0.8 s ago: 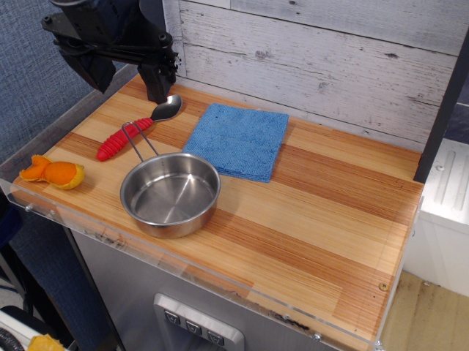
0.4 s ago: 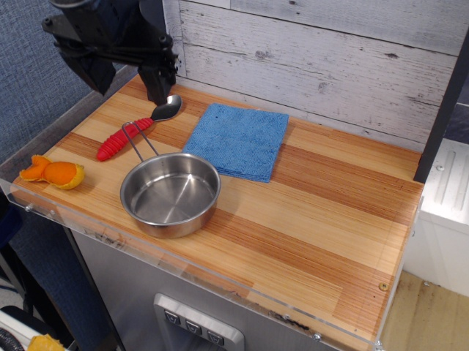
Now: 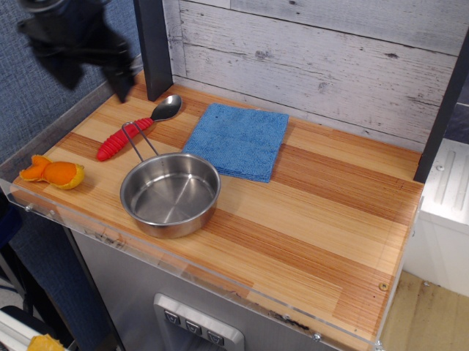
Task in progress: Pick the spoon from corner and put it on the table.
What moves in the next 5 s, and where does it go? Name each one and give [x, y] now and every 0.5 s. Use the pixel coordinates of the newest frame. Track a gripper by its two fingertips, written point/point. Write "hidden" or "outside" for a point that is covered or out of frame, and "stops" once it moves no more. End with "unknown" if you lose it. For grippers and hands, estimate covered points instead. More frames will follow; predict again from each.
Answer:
red-handled spoon: [138, 128] [138, 128] [138, 128] [138, 128] [138, 128] [138, 128] [136, 127] [132, 122] [119, 100] [125, 64] [172, 71]
black robot gripper: [72, 88]/[123, 102] [22, 91]/[67, 110] [20, 119]/[62, 141] [48, 141]/[86, 164] [69, 137]/[106, 159] [81, 137]/[118, 158] [93, 139]/[121, 155] [101, 136]/[120, 148] [86, 113]/[107, 124] [89, 80]/[111, 89] [129, 90]/[152, 102]

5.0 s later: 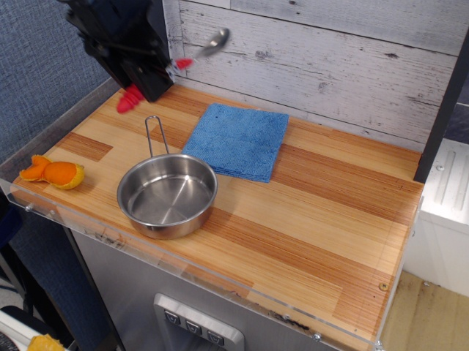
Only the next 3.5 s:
red-handled spoon: [172, 71] [238, 129] [284, 184] [320, 226] [320, 219] stops
black robot gripper: [129, 90]/[152, 102] [191, 148]/[212, 163] [237, 198]/[258, 217] [275, 237]/[295, 258] [277, 231]/[297, 251] [267, 224]/[297, 249] [254, 216]/[295, 249] [229, 160]/[275, 190]

